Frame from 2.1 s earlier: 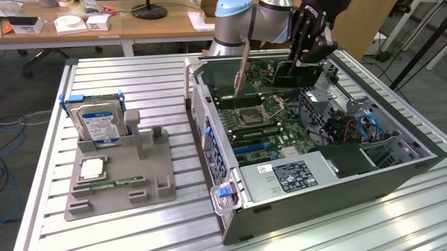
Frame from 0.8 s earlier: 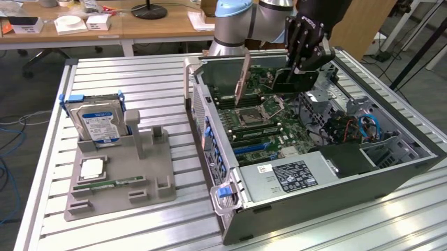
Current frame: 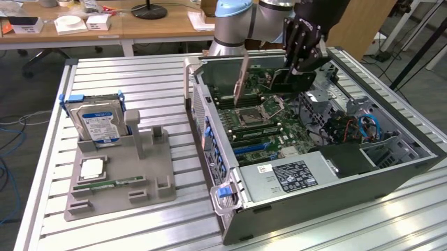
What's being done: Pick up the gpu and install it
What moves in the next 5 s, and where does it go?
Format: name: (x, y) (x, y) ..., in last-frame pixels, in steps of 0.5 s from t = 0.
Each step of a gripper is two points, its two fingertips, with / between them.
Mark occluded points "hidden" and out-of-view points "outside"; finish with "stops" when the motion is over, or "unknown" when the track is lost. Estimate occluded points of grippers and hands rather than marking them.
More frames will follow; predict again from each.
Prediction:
graphics card: (275, 79) (273, 83) (272, 86) (271, 89) (269, 93) (268, 96) (267, 99) (266, 103) (265, 105) stops
gripper: (286, 77)/(289, 83) (284, 79)/(287, 85) (283, 83)/(286, 88) (281, 86)/(284, 92) (280, 90)/(283, 95) (279, 93)/(282, 98) (278, 96)/(281, 102) (277, 99)/(280, 105) stops

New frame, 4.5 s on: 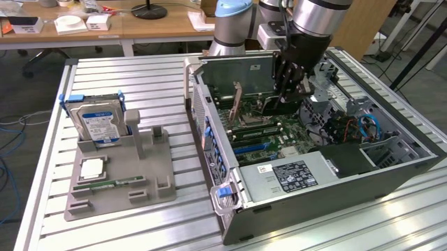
graphics card: (265, 106) (265, 106) (265, 107) (265, 111) (266, 114) (266, 118) (264, 122) (261, 125) (259, 128) (257, 131) (256, 134)
gripper: (276, 102)/(278, 108) (276, 103)/(278, 108) (276, 103)/(278, 108) (277, 103)/(280, 108) (277, 107)/(279, 113) (278, 114)/(281, 120) (273, 118)/(276, 124) (270, 121)/(273, 127) (268, 124)/(271, 130) (266, 127)/(268, 132) (263, 130)/(265, 135)

